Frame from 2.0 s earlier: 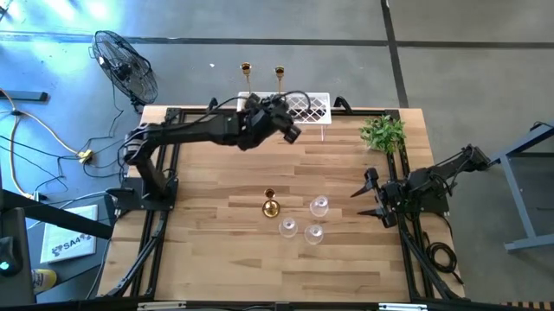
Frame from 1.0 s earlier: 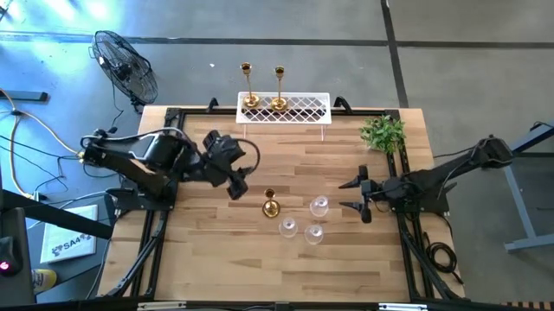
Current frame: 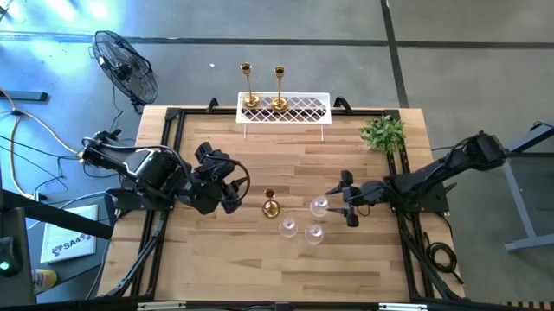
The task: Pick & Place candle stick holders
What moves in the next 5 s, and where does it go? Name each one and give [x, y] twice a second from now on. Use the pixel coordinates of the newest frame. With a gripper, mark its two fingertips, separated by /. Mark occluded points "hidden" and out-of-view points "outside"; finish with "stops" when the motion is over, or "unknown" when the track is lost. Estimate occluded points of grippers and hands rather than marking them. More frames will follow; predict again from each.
clear glass candle holder: [319, 206] [319, 206] [319, 205] [320, 202] [321, 197] stops
robot's left gripper: [240, 162]/[248, 176] [241, 164]/[249, 178] [242, 168]/[250, 182] [244, 170]/[250, 185] [268, 170]/[273, 184] [303, 210]/[301, 226] [308, 213]/[303, 232] [307, 221]/[299, 242] [312, 204]/[312, 228] [306, 185]/[313, 207] [310, 209]/[309, 231]
robot's right gripper: [325, 209]/[324, 195] [315, 212]/[314, 198] [316, 209]/[315, 198] [316, 204]/[315, 197] [317, 199]/[316, 191] [323, 195]/[322, 187] stops

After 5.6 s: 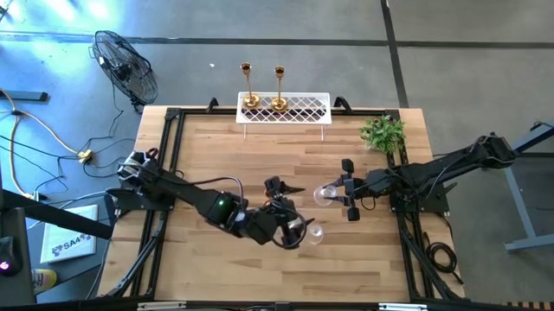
robot's left gripper: [305, 190]/[314, 218] [304, 189]/[313, 217] [314, 210]/[316, 241] [312, 216]/[314, 246] [300, 193]/[308, 219] [304, 186]/[310, 211] [312, 185]/[318, 210] [317, 189]/[320, 215] [319, 188]/[323, 214] [326, 188]/[329, 214] [327, 188]/[332, 213]

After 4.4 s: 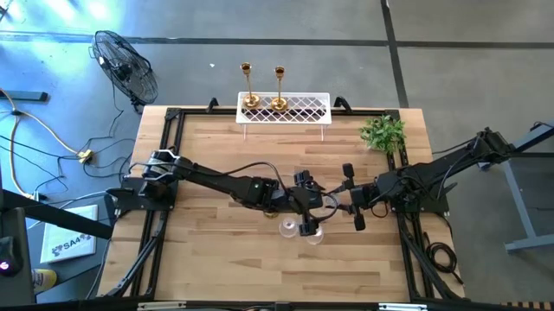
robot's left gripper: [325, 189]/[328, 215] [327, 188]/[331, 213] [328, 191]/[331, 210] [329, 194]/[332, 208] [329, 195]/[331, 209] [329, 192]/[332, 208] [327, 193]/[331, 212] [327, 195]/[330, 214] [327, 200]/[330, 219] [326, 201]/[329, 219] [324, 205]/[326, 221]

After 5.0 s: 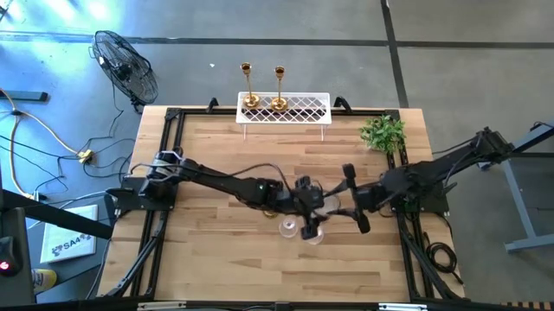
clear glass candle holder: [325, 206] [310, 207] [303, 205] hidden hidden hidden [259, 109] hidden hidden hidden hidden
robot's left gripper: [324, 205]/[326, 221] [321, 201]/[323, 214] [318, 196]/[320, 204] [311, 171]/[313, 181] [283, 106]/[288, 115] [274, 89]/[279, 95] [274, 92]/[278, 98] [273, 99]/[279, 105] [267, 100]/[274, 104] [264, 97]/[272, 101] [263, 90]/[270, 93]
robot's right gripper: [328, 211]/[324, 196] [343, 215]/[339, 196] [354, 220]/[350, 202] [358, 225]/[355, 209] stops

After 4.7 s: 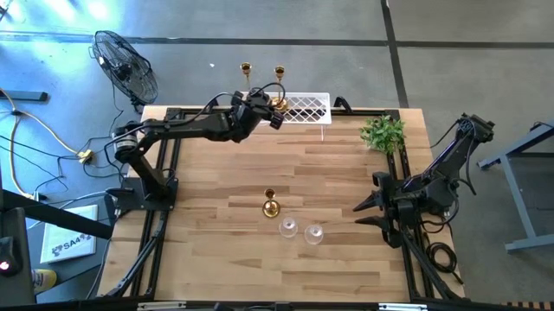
robot's left gripper: [264, 96]/[271, 100] [263, 90]/[271, 93] [265, 90]/[273, 94] [268, 92]/[275, 95] [270, 93]/[277, 96] [265, 91]/[277, 97] [269, 94]/[280, 100] [265, 91]/[277, 96] [260, 91]/[272, 97] [261, 148]/[269, 162] [257, 217]/[259, 233]

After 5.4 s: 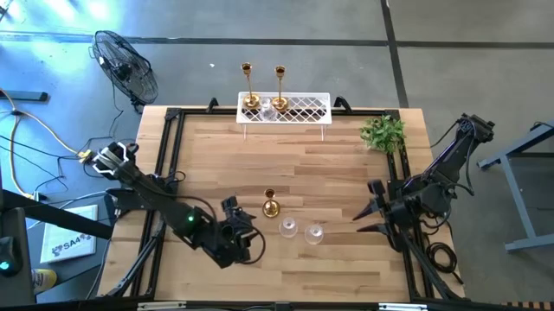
gold candlestick holder: [271, 204] [271, 204] [271, 204] [271, 204] [271, 204] [272, 201] [277, 195] [288, 185] [303, 194] stops
robot's left gripper: [256, 218]/[259, 232] [251, 204]/[257, 215] [259, 196]/[265, 207] [267, 200]/[271, 212] [272, 188]/[277, 199] [275, 198]/[276, 199] [279, 192]/[279, 192] [294, 182]/[294, 182] [308, 191]/[308, 191] [310, 195]/[310, 195] [309, 196]/[309, 197]
robot's right gripper: [358, 231]/[354, 222] [359, 234]/[355, 225] [360, 236]/[356, 227] [359, 236]/[355, 227] [360, 236]/[355, 227] [359, 236]/[355, 227] [359, 235]/[355, 227] [344, 217]/[342, 205] [328, 212]/[324, 194] [312, 213]/[308, 195] [304, 215]/[299, 198]

